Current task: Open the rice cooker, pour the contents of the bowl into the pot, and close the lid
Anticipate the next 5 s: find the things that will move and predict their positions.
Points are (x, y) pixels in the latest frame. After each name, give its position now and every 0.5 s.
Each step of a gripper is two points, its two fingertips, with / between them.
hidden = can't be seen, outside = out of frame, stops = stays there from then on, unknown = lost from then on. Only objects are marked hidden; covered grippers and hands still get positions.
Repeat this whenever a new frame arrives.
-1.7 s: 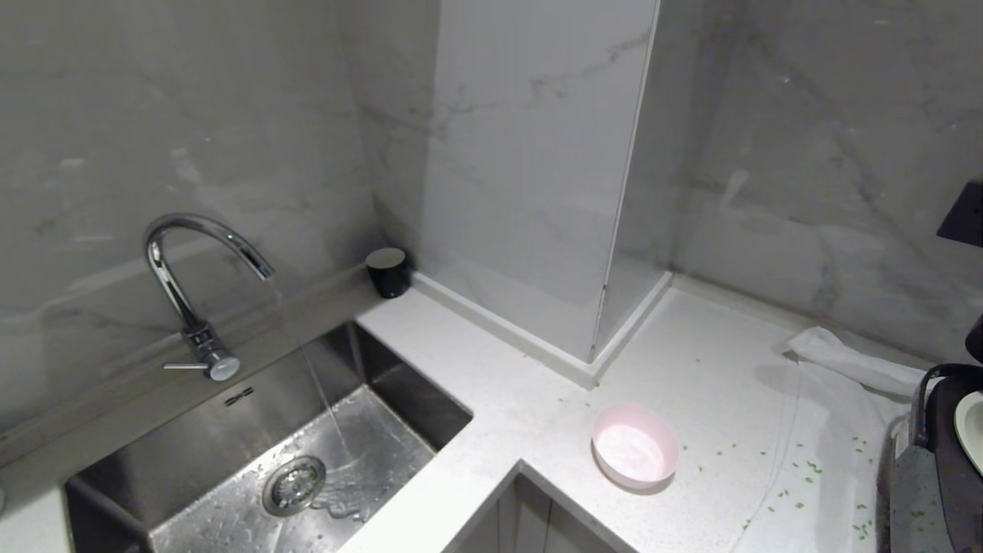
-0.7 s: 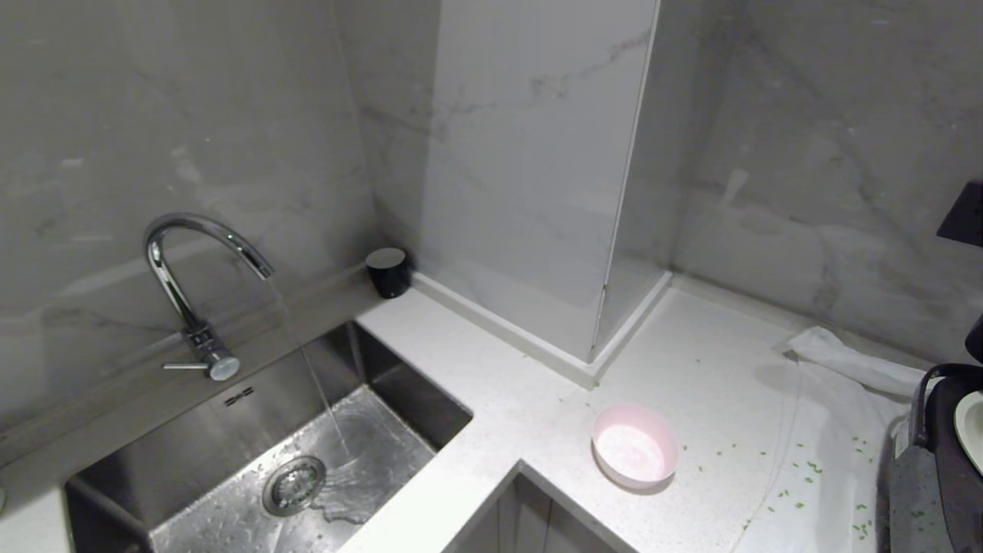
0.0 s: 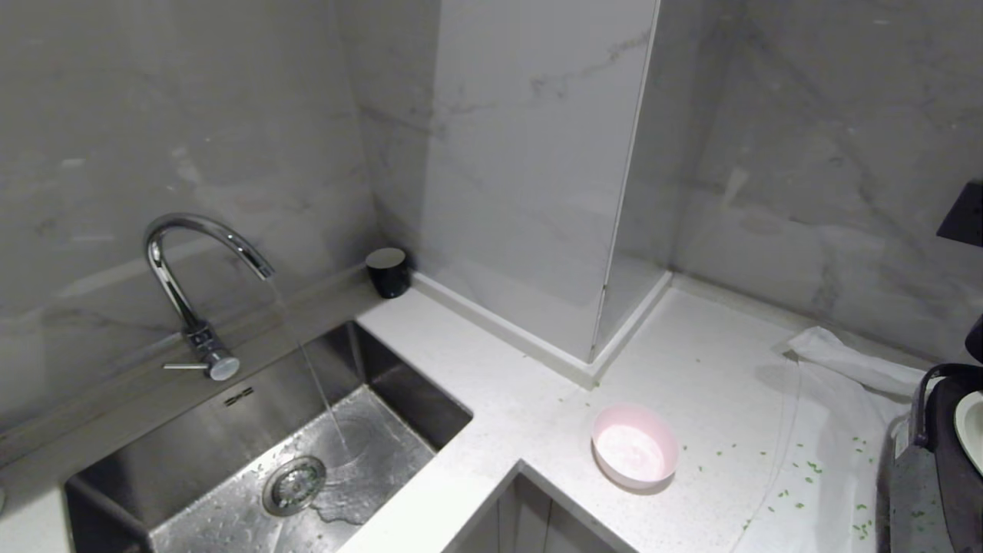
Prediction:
robot's right gripper: outside outside outside (945, 402)/(946, 401) (726, 424)/(728, 424) (683, 465)/(697, 467) (684, 445)/(735, 450) (660, 450)/(720, 457) (653, 454)/(714, 462) (678, 454)/(684, 455) (666, 443)/(667, 443)

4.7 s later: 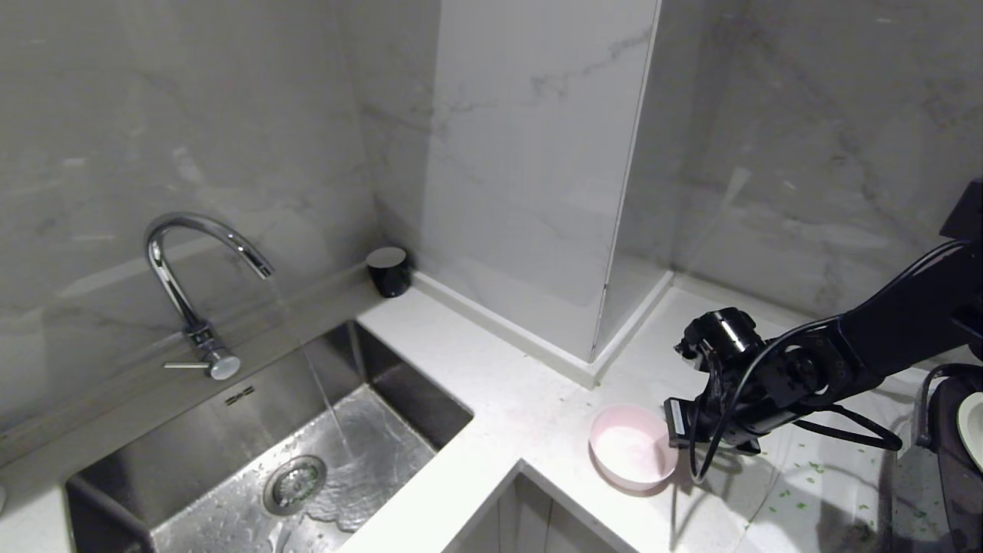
pink bowl: (633, 449) (607, 438) (580, 427) (561, 424) (551, 425) stops
robot's right gripper: (674, 446)/(675, 446) (657, 438)/(658, 439) (622, 415)/(623, 416) (583, 411)/(585, 411) (575, 402)/(577, 402) (608, 372)/(610, 372) (751, 343)/(753, 343) outside outside outside outside

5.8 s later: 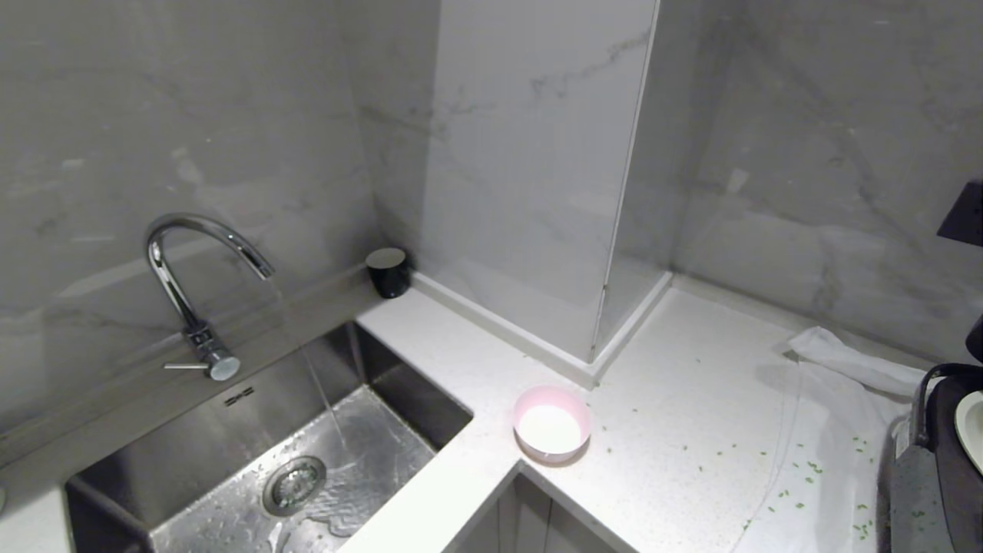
pink bowl: (551, 425) (551, 425) (551, 425) (551, 425) (551, 425) (551, 425) (551, 425) (551, 425) (548, 428) (542, 432) (534, 436)
robot's left gripper: outside (155, 474)/(158, 476) (345, 328)/(347, 329) (446, 333)/(448, 333) (463, 374)/(496, 372) (480, 388)/(533, 385) (481, 414)/(541, 412) (480, 419)/(541, 422) (498, 424)/(520, 425) (513, 428)/(515, 428) (496, 432)/(499, 432)

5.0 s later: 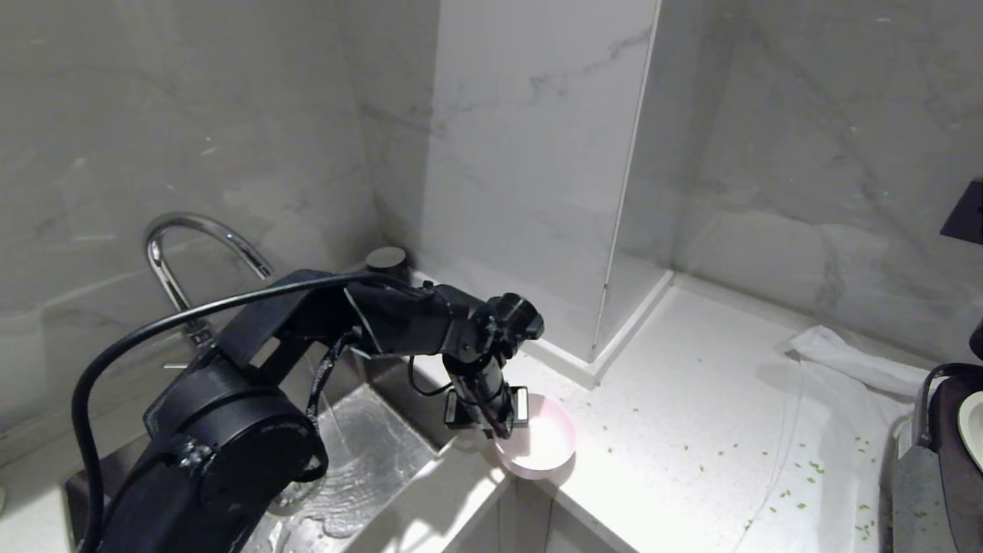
pink bowl: (534, 436) (468, 397) (393, 372) (332, 373) (313, 370) (305, 365) stops
robot's left gripper: (496, 432)/(499, 432) (433, 401)/(436, 400) (363, 383)/(366, 382) (303, 389)/(306, 387) (259, 381)/(262, 379) (263, 381)/(265, 380) (268, 379)/(271, 378) stops

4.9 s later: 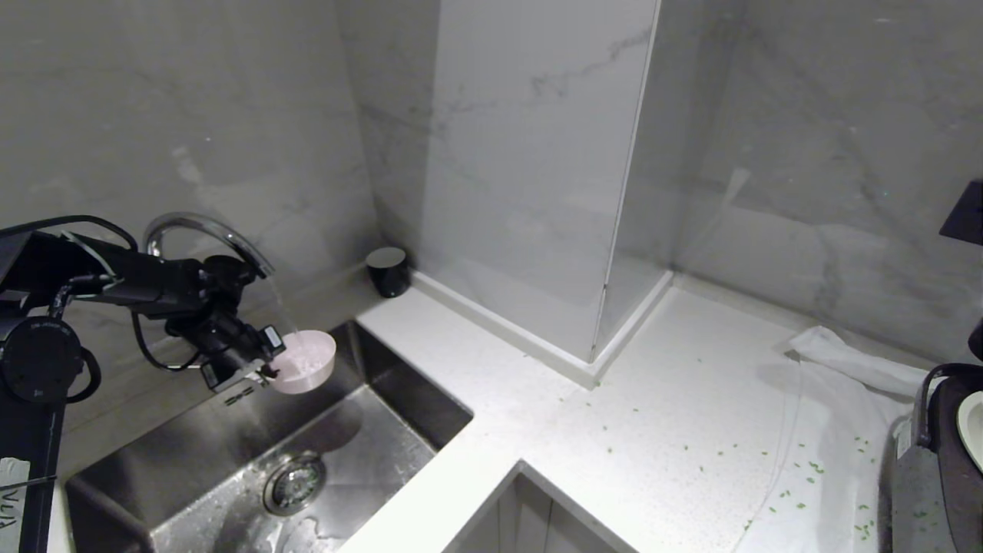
pink bowl: (301, 361) (301, 361) (302, 362) (307, 364) (320, 363) (352, 361) (397, 360) (441, 377) (484, 393) (514, 405) (516, 409)
robot's left gripper: (272, 379)/(275, 377) (273, 379)/(275, 378) (273, 380)/(275, 378) (281, 384)/(284, 383) (285, 380)/(287, 378) (323, 375)/(325, 374) (374, 374)/(376, 372) (437, 375)/(440, 374) (471, 398)/(474, 397) (484, 410)/(487, 409) (474, 414)/(503, 402)

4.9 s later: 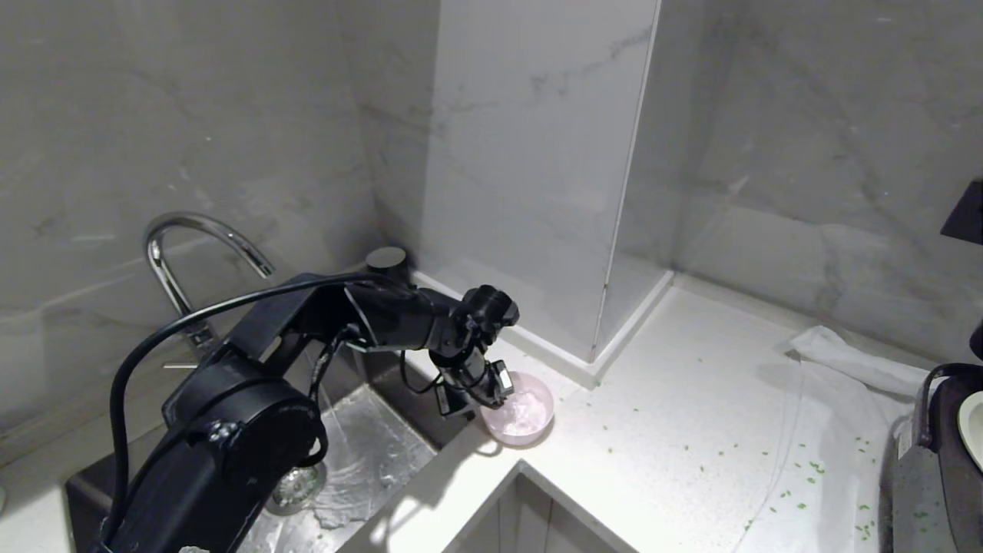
robot's left gripper: (476, 413)/(501, 403) (454, 408)/(501, 388) (387, 398)/(448, 368) (276, 412)/(346, 375) (176, 423)/(249, 376) (173, 401)/(199, 383) (192, 380)/(194, 378) (187, 380)/(189, 378) (179, 373)/(180, 372) (174, 370)/(176, 369) (185, 375)/(187, 374)

